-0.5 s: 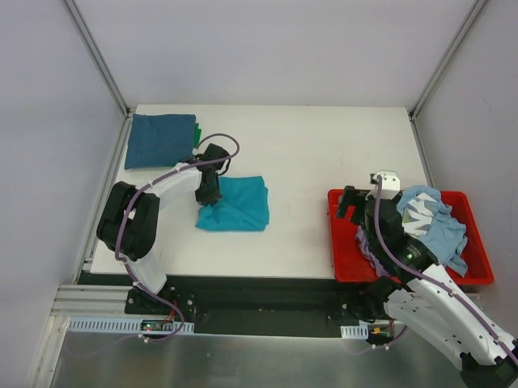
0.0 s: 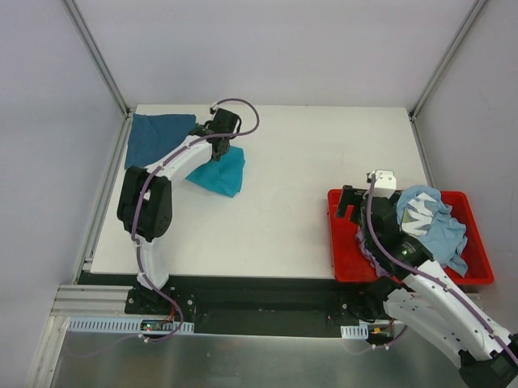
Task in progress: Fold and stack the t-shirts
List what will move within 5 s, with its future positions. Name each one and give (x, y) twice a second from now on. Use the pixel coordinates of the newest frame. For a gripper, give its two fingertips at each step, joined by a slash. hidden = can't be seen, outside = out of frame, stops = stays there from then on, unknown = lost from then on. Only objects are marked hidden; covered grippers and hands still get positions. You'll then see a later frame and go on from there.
folded teal t-shirt: (217, 170) (201, 149) (185, 127) (170, 126) (162, 129) (156, 131) (155, 132) (155, 133) stops
robot's left gripper: (196, 153)/(197, 153) (177, 119)/(178, 120) (172, 103)/(173, 104) (155, 108)/(157, 108) (144, 114)/(145, 115) (135, 118)/(136, 119) (117, 113)/(143, 122) (120, 92)/(153, 93) (164, 125)/(190, 120) (178, 147)/(201, 139) (187, 149)/(211, 143)

